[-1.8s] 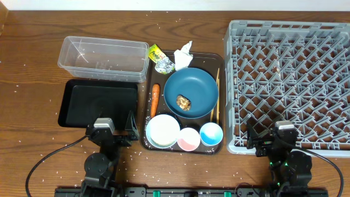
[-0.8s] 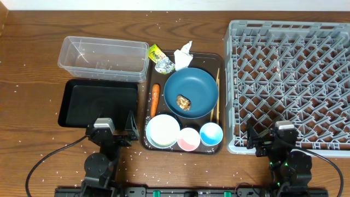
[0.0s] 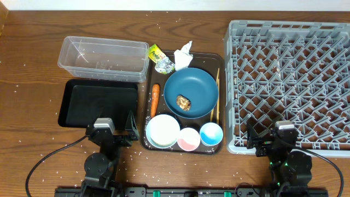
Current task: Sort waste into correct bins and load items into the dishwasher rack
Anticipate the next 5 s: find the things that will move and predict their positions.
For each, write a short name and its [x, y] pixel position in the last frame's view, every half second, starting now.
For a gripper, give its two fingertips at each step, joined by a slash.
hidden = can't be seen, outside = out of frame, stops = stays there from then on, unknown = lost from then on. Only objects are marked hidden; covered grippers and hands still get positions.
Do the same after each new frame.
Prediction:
pink cup: [189, 139] [189, 139] [189, 139] [189, 139] [189, 139] [186, 140] [184, 126] [200, 87] [206, 83] [208, 86] [210, 90]
robot's left gripper: [103, 113]/[131, 112] [109, 107]/[137, 111] [119, 92]/[148, 95] [154, 110]/[180, 115] [169, 126]/[187, 135] [175, 134]/[180, 137] [174, 130]/[175, 130] [184, 75]/[184, 75] [198, 85]/[199, 85] [200, 87]/[200, 87] [204, 92]/[204, 93]
robot's right gripper: [248, 123]/[277, 120] [251, 116]/[282, 109] [253, 81]/[285, 77] [265, 89]/[293, 98] [280, 95]/[307, 108] [281, 97]/[309, 111] [282, 97]/[310, 112] [244, 90]/[257, 84] [222, 108]/[223, 86] [212, 100]/[219, 78] [212, 107]/[215, 79]

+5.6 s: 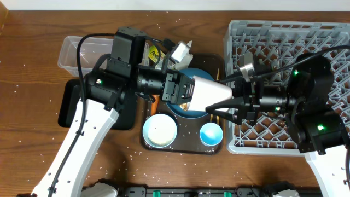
pink cup: [211, 95] [259, 80] [319, 120] [314, 131] [311, 135] stops
light blue cup: [211, 134] [211, 134] [211, 134] [211, 134] [211, 134] [211, 134] [211, 135] [211, 135] [211, 136] [209, 138] [201, 118]
robot's left gripper: [201, 88]/[209, 94] [181, 73]/[191, 75] [180, 74]/[190, 75] [180, 74]/[190, 75] [180, 75]/[191, 76] [176, 108]/[200, 117] [186, 124]/[203, 134] [192, 130]/[204, 137] [197, 128]/[207, 134] [200, 132]/[201, 133] [191, 102]/[191, 102]
robot's right gripper: [207, 106]/[208, 89] [259, 85]/[269, 84] [318, 118]/[332, 130] [315, 126]/[328, 139] [308, 116]/[326, 134] [305, 89]/[325, 101] [304, 89]/[322, 100] [304, 89]/[322, 101] [304, 89]/[323, 101] [304, 89]/[323, 101] [291, 88]/[308, 95]

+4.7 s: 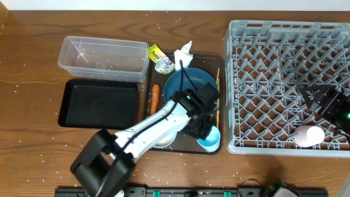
light blue cup: [208, 139] [196, 104] [188, 83] [186, 84] [211, 80] [323, 98] [348, 123] [342, 132] [340, 138] stops
robot's left gripper: [201, 134]/[201, 135] [174, 83]/[174, 83] [182, 86]/[183, 86] [182, 86]/[182, 86] [179, 83]/[184, 82] [179, 83]/[185, 83] [179, 83]/[185, 83] [179, 83]/[185, 83] [151, 81]/[173, 80] [150, 89]/[172, 91] [163, 90]/[174, 91]
robot's right gripper: [304, 90]/[323, 101] [269, 87]/[282, 84] [218, 98]/[223, 74] [191, 94]/[192, 81] [219, 88]/[228, 80] [334, 99]/[348, 109] outside [345, 127]/outside [324, 85]/[340, 103] [293, 80]/[314, 90] [294, 84]/[316, 95]

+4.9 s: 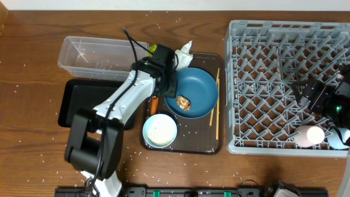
dark blue plate: [191, 92] [192, 94] [179, 92] [145, 88] [111, 90] [106, 91] [144, 89] [182, 87] hidden hidden hidden
brown food scrap: [184, 102] [184, 103] [179, 102] [171, 97] hidden hidden hidden hidden hidden hidden hidden
robot's left gripper: [161, 90]/[174, 91] [169, 91]/[171, 91] [163, 83]/[164, 83] [95, 91]/[96, 91] [72, 89]/[73, 89] [74, 86]/[75, 86] [80, 81]/[81, 81] [144, 76]/[144, 76] [168, 82]/[171, 83] [154, 77]/[187, 87] [150, 82]/[183, 92]
robot's right gripper: [294, 84]/[316, 95] [294, 84]/[316, 95] [294, 85]/[316, 95] [294, 85]/[317, 95] [294, 85]/[316, 96] [294, 85]/[316, 96] [285, 84]/[307, 91] [234, 90]/[252, 79] [223, 83]/[223, 83] [298, 69]/[300, 69] outside

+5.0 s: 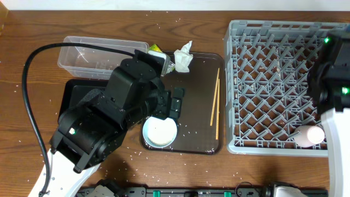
light blue bowl: [160, 131] [160, 131] [160, 131] [160, 131] [160, 131] [160, 131] [159, 131] [158, 132] [157, 133] [144, 125] [128, 114]
robot's left gripper: [150, 82]/[183, 92] [148, 84]/[182, 94] [148, 84]/[182, 94] [148, 84]/[182, 94] [148, 85]/[181, 97] [151, 94]/[176, 103] [166, 121]/[179, 125] [171, 143]/[177, 146] [168, 143]/[172, 145] [169, 141]/[169, 141] [158, 112]/[158, 112]
robot's right gripper: outside outside outside [299, 63]/[330, 57] [278, 58]/[312, 57] [260, 86]/[289, 90] [259, 88]/[288, 94] [259, 87]/[288, 93] [260, 85]/[288, 92] stops

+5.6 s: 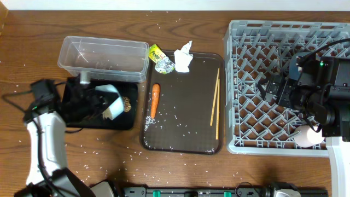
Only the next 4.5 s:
light blue bowl: [108, 102] [101, 100] [100, 98] [101, 99] [103, 97] [106, 91] [120, 65] [169, 55] [239, 64] [260, 70]
white rice: [105, 109] [98, 115] stops
robot's left gripper: [116, 95]/[116, 95] [105, 96]/[105, 96] [104, 94]/[104, 94] [106, 94]/[106, 94] [107, 93]/[107, 92] [107, 90]/[107, 90] [123, 71]/[123, 71] [192, 47]/[192, 47] [257, 64]/[257, 64] [268, 68]/[269, 68]
robot's right gripper: [260, 84]/[288, 92] [260, 84]/[288, 92] [260, 84]/[288, 92] [259, 85]/[287, 92] [259, 83]/[288, 91] [259, 83]/[288, 90] [261, 81]/[289, 88] [265, 81]/[292, 90] [265, 85]/[292, 95] [265, 88]/[292, 98]

